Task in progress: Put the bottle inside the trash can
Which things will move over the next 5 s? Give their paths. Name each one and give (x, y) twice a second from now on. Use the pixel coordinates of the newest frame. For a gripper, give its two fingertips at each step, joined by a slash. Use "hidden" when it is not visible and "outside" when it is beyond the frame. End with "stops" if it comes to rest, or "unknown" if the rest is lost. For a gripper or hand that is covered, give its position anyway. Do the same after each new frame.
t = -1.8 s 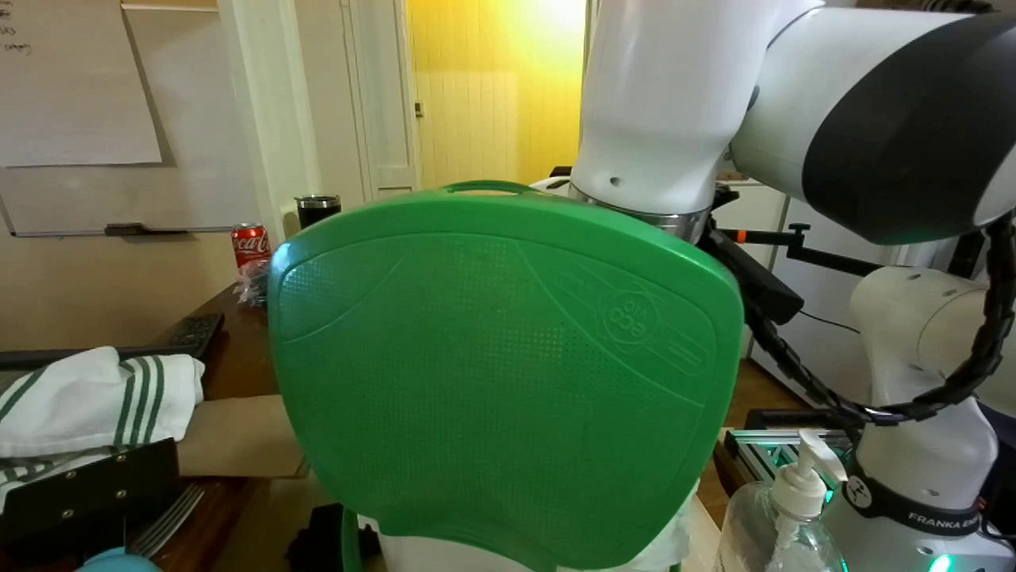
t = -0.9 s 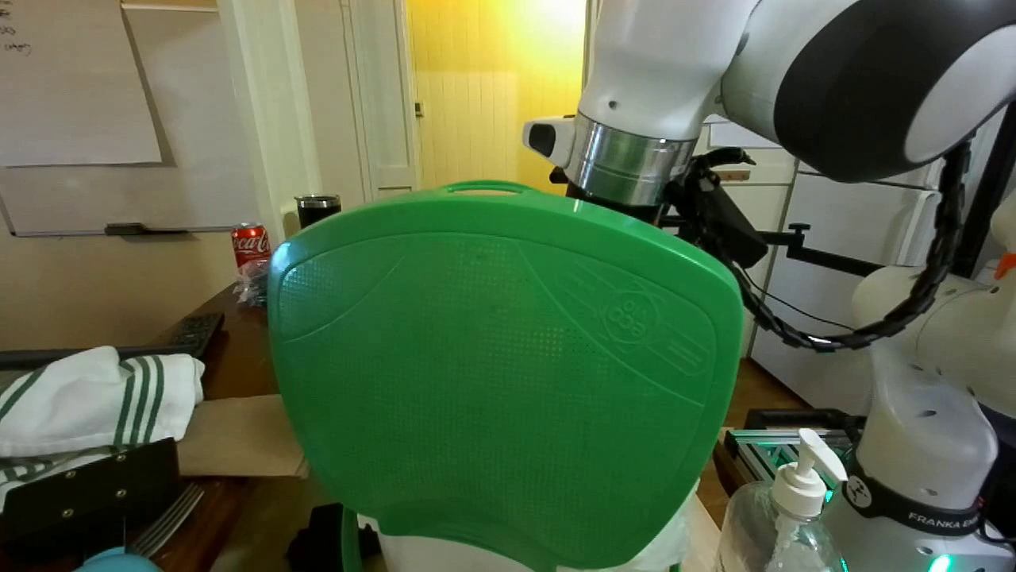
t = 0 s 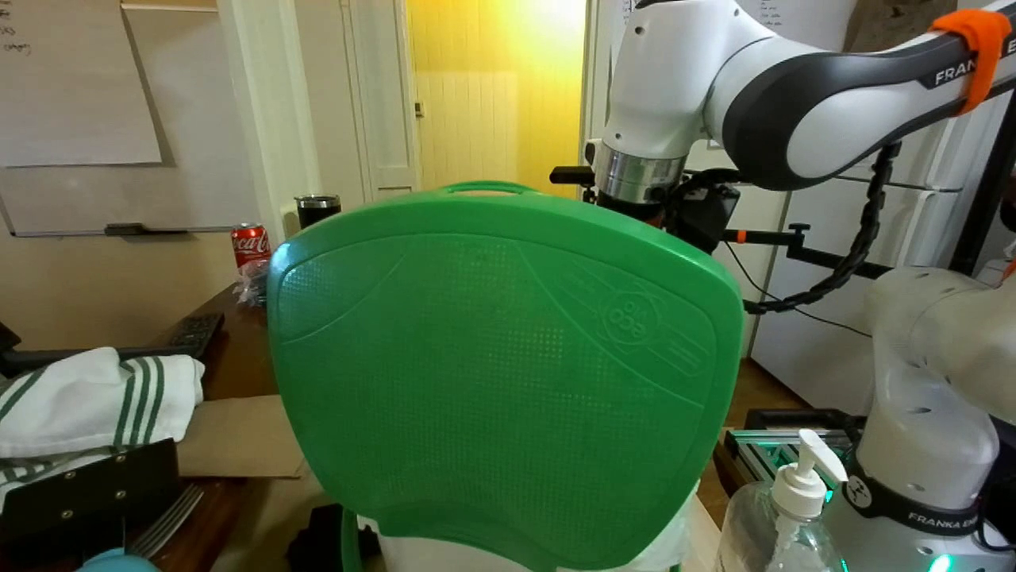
black vacuum nozzle: (83, 354) (89, 353) (97, 354) (98, 354) (96, 356) (92, 359) (95, 346) (87, 270) (64, 269) (50, 279) (21, 342)
gripper: (617, 286)/(592, 320) (619, 286)/(594, 319) (622, 278)/(585, 303) (617, 275)/(576, 290) (615, 274)/(572, 285) (609, 278)/(566, 284) (605, 278)/(564, 280) (605, 289)/(564, 290) (608, 297)/(567, 295) (605, 308)/(564, 305) (600, 319)/(558, 315)

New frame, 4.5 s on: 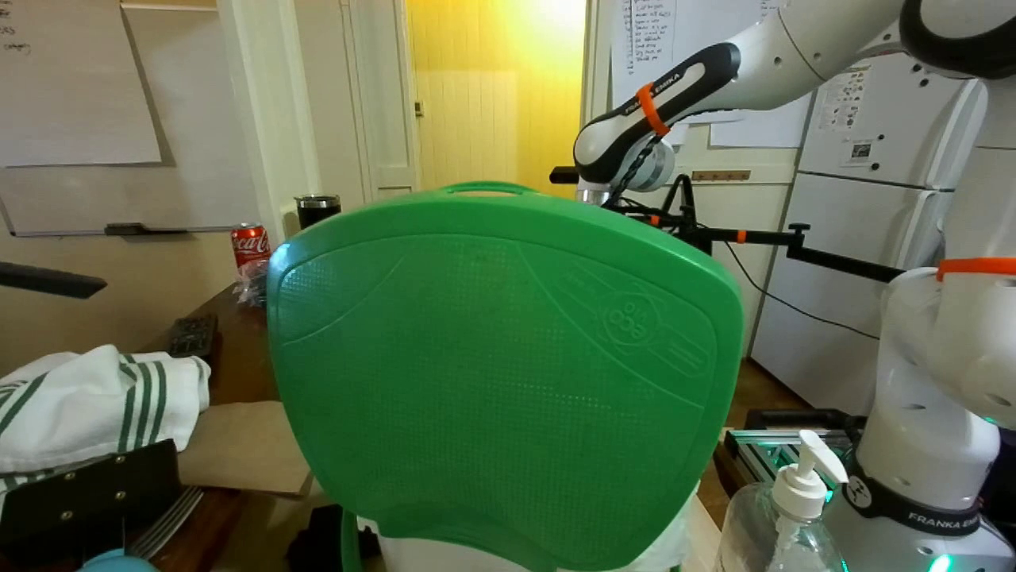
black vacuum nozzle: (49, 280) (19, 347) (17, 351) (16, 351) hidden hidden hidden hidden hidden hidden hidden
gripper: (605, 309)/(563, 306) (600, 320)/(558, 316) (598, 325)/(555, 321) (587, 334)/(557, 332) (582, 334)/(555, 332) (577, 327)/(549, 325) (568, 310)/(540, 308) (544, 295)/(517, 293) (517, 288)/(490, 285) (502, 270)/(480, 267) (501, 268)/(486, 264)

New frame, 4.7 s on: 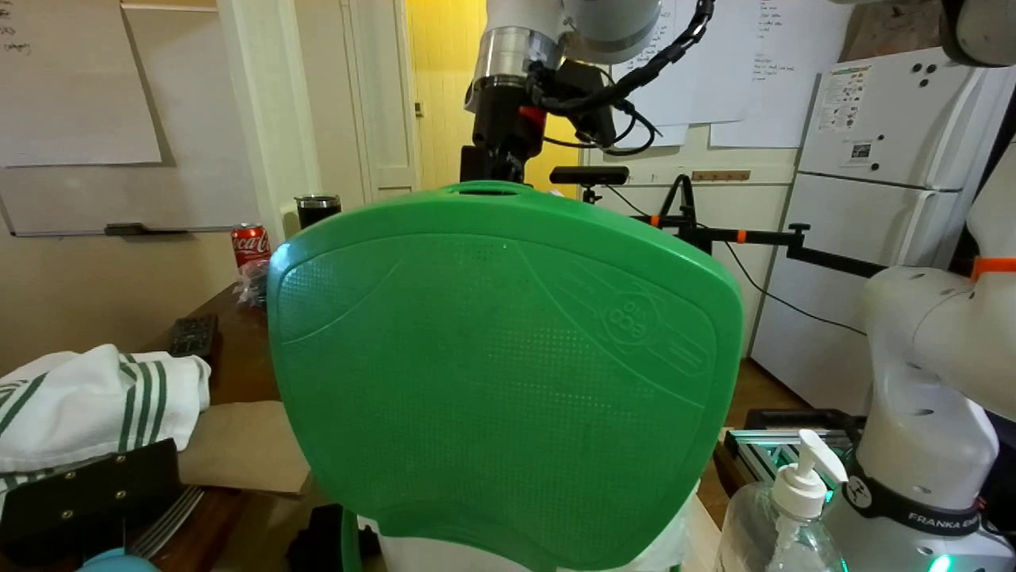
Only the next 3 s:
gripper: (499, 267)/(480, 263) (514, 277)/(503, 274) (537, 318)/(533, 320) (545, 348)/(541, 355) (548, 342)/(543, 351) (551, 332)/(545, 338) (558, 295)/(543, 297)

